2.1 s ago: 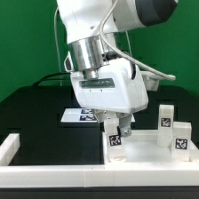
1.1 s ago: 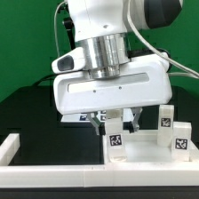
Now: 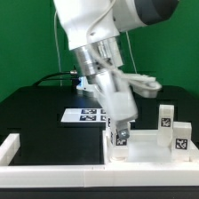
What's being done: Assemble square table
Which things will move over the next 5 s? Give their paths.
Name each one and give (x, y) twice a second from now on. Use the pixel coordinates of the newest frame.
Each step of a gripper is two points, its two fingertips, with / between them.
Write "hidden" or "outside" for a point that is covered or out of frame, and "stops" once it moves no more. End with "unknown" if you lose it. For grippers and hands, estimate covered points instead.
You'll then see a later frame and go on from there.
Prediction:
white table leg with tags: (118, 141) (118, 141) (118, 141) (115, 141) (115, 141) (118, 140) (116, 141) (116, 141) (116, 141) (115, 141) (113, 142)
gripper: (121, 133)/(123, 138) (109, 134)/(132, 135) (98, 138)/(133, 131) (106, 136)/(125, 134) (116, 133)/(129, 135) (129, 133)/(130, 138) (114, 133)/(130, 139) (104, 135)/(133, 136) (110, 136)/(127, 137) (113, 134)/(120, 138) (119, 135)/(114, 141)

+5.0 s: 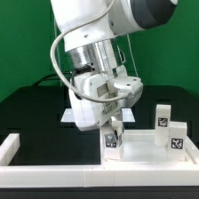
gripper: (119, 135)/(114, 141) (113, 134)/(122, 142) (102, 135)/(130, 139) (101, 139)/(131, 143) (110, 139)/(119, 143) (115, 139)/(113, 145) (119, 139)/(113, 146) (124, 133)/(132, 145) (103, 136)/(133, 142) (103, 139)/(128, 142) (110, 138)/(121, 142)

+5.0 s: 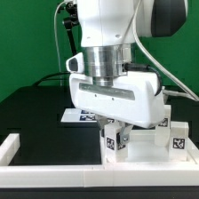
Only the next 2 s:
gripper: (110, 138)/(121, 142) (115, 137)/(115, 143) (121, 137)/(116, 143) (125, 131)/(115, 144) (134, 91)/(126, 100)

